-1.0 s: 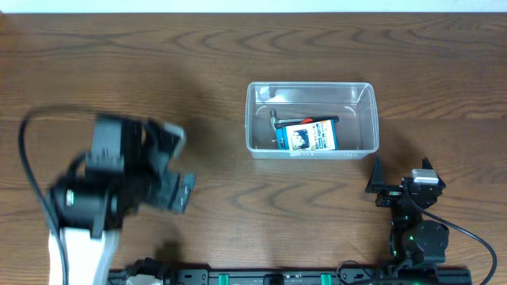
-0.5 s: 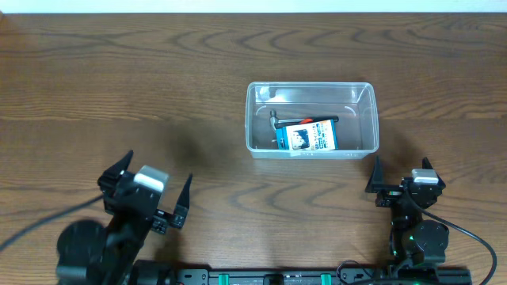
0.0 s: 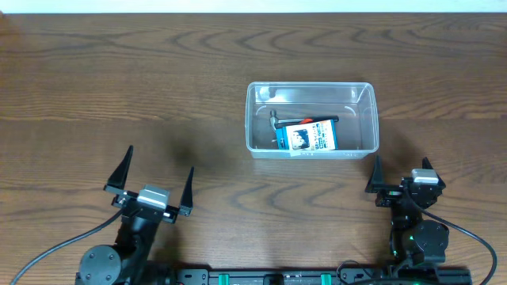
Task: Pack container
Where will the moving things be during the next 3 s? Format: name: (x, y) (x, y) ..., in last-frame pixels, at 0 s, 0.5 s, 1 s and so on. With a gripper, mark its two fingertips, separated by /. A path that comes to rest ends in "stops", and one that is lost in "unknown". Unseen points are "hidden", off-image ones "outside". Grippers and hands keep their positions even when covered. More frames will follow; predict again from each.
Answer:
left gripper: (132, 146)/(193, 167) (135, 148)/(193, 166) (139, 150)/(193, 165) stops

